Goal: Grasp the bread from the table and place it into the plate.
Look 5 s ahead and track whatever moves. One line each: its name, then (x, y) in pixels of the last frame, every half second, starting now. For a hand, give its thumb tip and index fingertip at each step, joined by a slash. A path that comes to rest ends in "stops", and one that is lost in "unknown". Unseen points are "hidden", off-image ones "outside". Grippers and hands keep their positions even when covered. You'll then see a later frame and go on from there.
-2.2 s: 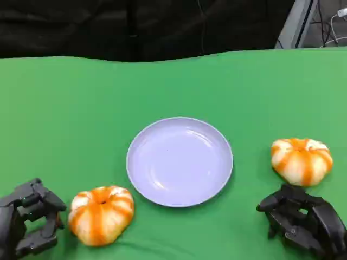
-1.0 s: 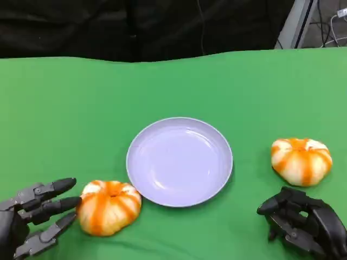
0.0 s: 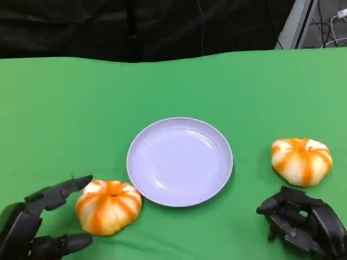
orange striped bread: (109, 208) (108, 208) (110, 208) (108, 208) (108, 208) (108, 207) (108, 205) (107, 203) (107, 202) (107, 202) (98, 198)
left robot hand: (91, 239)/(92, 177) (95, 245)/(97, 178) (102, 249)/(106, 183) (108, 252)/(116, 188) (113, 254)/(122, 192) (114, 249)/(123, 190) (112, 241)/(123, 188) (105, 233)/(123, 188) (101, 231)/(123, 190) (100, 231)/(123, 190) (99, 223)/(108, 194)

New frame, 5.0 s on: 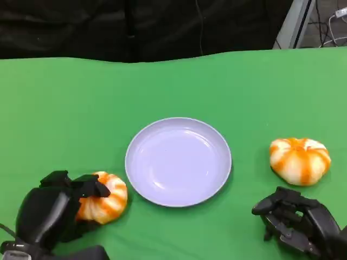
orange striped bread: (98, 198) (96, 186) (95, 175) (103, 167) (126, 161) (152, 153) (174, 154) (184, 157) (182, 156) (179, 156) (178, 157)
left robot hand: (99, 223)/(108, 194) (98, 214)/(107, 183) (96, 205)/(106, 173) (103, 199)/(116, 166) (124, 193)/(138, 160) (149, 184)/(163, 153) (169, 183)/(183, 153) (177, 183)/(194, 155) (173, 181)/(193, 149) (165, 176)/(191, 134) (157, 160)/(180, 112)
right robot hand: (264, 216)/(253, 212) (264, 216)/(253, 212) (264, 216)/(253, 211) (263, 216)/(252, 211) (263, 216)/(252, 211) (262, 215)/(251, 211) (259, 215)/(249, 210) (257, 214)/(247, 210) stops

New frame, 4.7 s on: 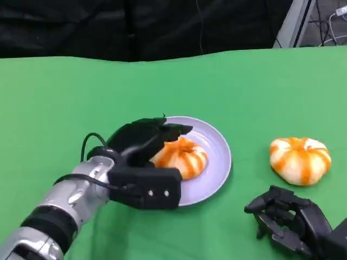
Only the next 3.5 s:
left robot hand: (162, 174)/(192, 128) (154, 150)/(172, 101) (133, 148)/(145, 94) (92, 178)/(98, 125) (63, 199)/(62, 148) (62, 202)/(58, 157) (59, 200)/(70, 182) (52, 205)/(61, 200)

